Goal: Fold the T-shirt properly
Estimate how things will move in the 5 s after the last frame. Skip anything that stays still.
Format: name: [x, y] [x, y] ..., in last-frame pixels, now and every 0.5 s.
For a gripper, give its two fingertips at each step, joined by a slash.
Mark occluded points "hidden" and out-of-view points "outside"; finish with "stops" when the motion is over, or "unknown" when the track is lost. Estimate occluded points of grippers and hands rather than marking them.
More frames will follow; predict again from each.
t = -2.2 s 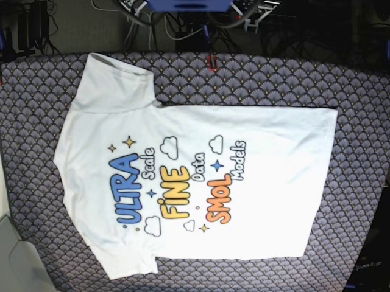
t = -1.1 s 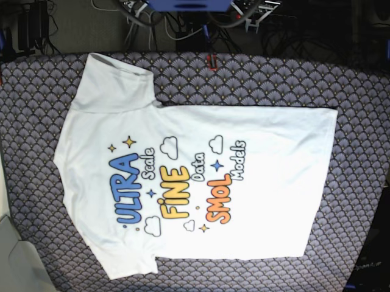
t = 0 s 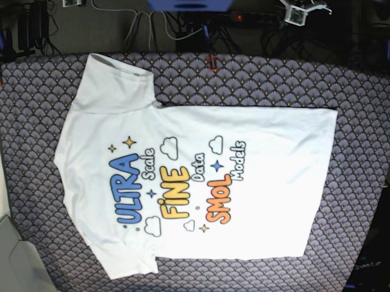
robot's left gripper: [278, 26]/[278, 26] [321, 70]/[307, 69] [333, 80]/[319, 80] [333, 80]/[319, 80] [334, 93]/[320, 94] [333, 98]/[320, 100] [333, 111]/[321, 114] [343, 112]/[333, 116] [338, 118]/[328, 123] [333, 120]/[324, 124] [329, 113]/[328, 113]
robot's right gripper: [85, 4]/[84, 4] [76, 65]/[56, 67] [98, 82]/[80, 85] [90, 78]/[73, 78] [99, 78]/[85, 79] [93, 81]/[91, 81] [93, 81]/[92, 81] [93, 81]/[92, 81] [93, 81]/[92, 81] [93, 81]/[92, 81] [90, 76]/[89, 76]

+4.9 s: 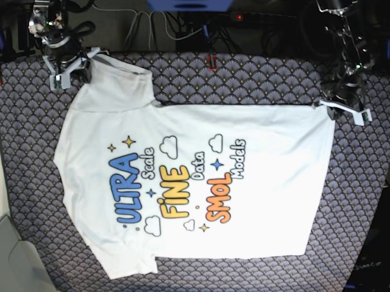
white printed T-shirt: [185, 174] [185, 173] [184, 176] [185, 196] [186, 202] [188, 205] [189, 207] stops
robot's left gripper: [329, 113]/[328, 113] [329, 115]/[328, 115] [334, 136]/[333, 136] [330, 173]/[330, 173] [328, 202]/[328, 202] [318, 209]/[317, 209] [323, 214]/[322, 214] [323, 214]/[322, 214] [321, 209]/[320, 209] [323, 215]/[318, 216] [324, 215]/[317, 216]
robot's right gripper: [91, 77]/[89, 77] [87, 81]/[85, 81] [81, 113]/[79, 113] [65, 154]/[64, 154] [71, 181]/[70, 182] [82, 197]/[81, 197] [85, 206]/[84, 206] [90, 208]/[89, 208] [94, 212]/[93, 213] [93, 212]/[92, 213] [92, 211]/[84, 214]

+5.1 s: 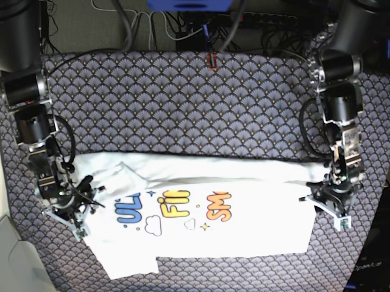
white printed T-shirt: [190, 208] [189, 208] [189, 207] [188, 207] [188, 207] [188, 207] [188, 196] [190, 170] [192, 146] [192, 137] [192, 137]
robot's left gripper: [326, 211]/[316, 213] [329, 174]/[313, 177] [332, 171]/[317, 176] [326, 170]/[317, 173] [322, 171]/[320, 171] [322, 171]/[321, 171] [325, 159]/[324, 160] [331, 133]/[330, 133] [344, 102]/[343, 102] [344, 96]/[343, 96] [355, 99]/[340, 100]
robot's right gripper: [93, 209]/[81, 214] [86, 192]/[70, 197] [80, 171]/[63, 176] [61, 164]/[43, 167] [67, 158]/[50, 162] [70, 163]/[60, 166] [63, 152]/[61, 153] [55, 118]/[54, 118] [60, 87]/[59, 88] [62, 78]/[61, 78] [60, 75]/[42, 84]

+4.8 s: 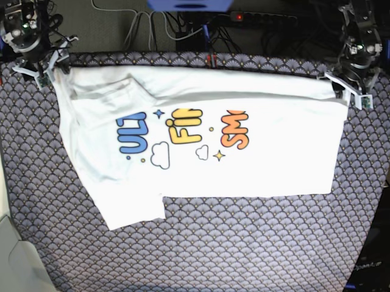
white printed T-shirt: [192, 137] [192, 137] [192, 137] [192, 137] [192, 137] [192, 137] [192, 137] [192, 137] [193, 137] [194, 132] [194, 119]
robot's left gripper: [351, 95]/[336, 96] [374, 112]/[358, 114] [373, 179]/[358, 183] [339, 201]/[324, 204] [330, 193]/[315, 194] [328, 190]/[313, 192] [333, 189]/[319, 192] [332, 184]/[318, 187] [325, 186]/[324, 186] [334, 193]/[334, 193] [346, 162]/[345, 163]
robot's right gripper: [68, 72]/[52, 81] [46, 92]/[27, 101] [61, 157]/[43, 168] [89, 175]/[73, 184] [92, 173]/[76, 179] [92, 173]/[90, 174] [92, 173]/[90, 174] [92, 173]/[90, 174] [93, 170]/[92, 171] [83, 169]/[82, 170] [77, 142]/[75, 143]

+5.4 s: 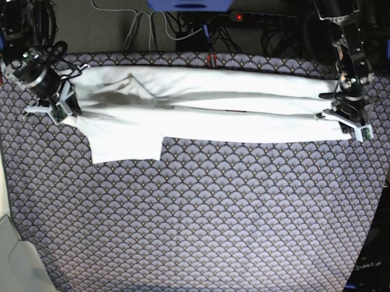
white printed T-shirt: [194, 109] [194, 105] [194, 103] [193, 102] [192, 102] [190, 102] stops
robot's left gripper: [343, 133]/[342, 133] [349, 126]/[348, 126] [348, 119]/[347, 119] [344, 121]/[330, 121] [342, 119]/[326, 119] [342, 117]/[327, 117] [341, 115]/[325, 115] stops
robot's right gripper: [80, 113]/[79, 114] [81, 100]/[80, 101] [80, 94]/[79, 95] [79, 91]/[78, 92] [79, 87]/[72, 92] [68, 79]/[61, 85] [82, 133]/[74, 140] [101, 144]/[95, 150] [104, 141]/[94, 150] stops

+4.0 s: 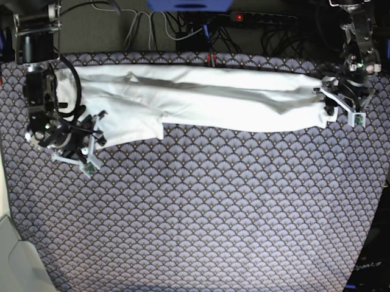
robot's left gripper: [341, 113]/[325, 113] [340, 114]/[324, 113] [340, 114]/[324, 113] [340, 114]/[324, 113] [340, 114]/[324, 113] [340, 114]/[324, 113] [340, 114]/[324, 113] [339, 113]/[323, 112] [333, 112]/[317, 110] [342, 108]/[326, 107] [384, 122]/[369, 125]
robot's right gripper: [104, 141]/[94, 150] [104, 142]/[94, 150] [104, 141]/[94, 149] [102, 144]/[101, 145] [100, 139]/[99, 139] [80, 117]/[79, 118] [82, 99]/[81, 100] [88, 91]/[87, 92] stops

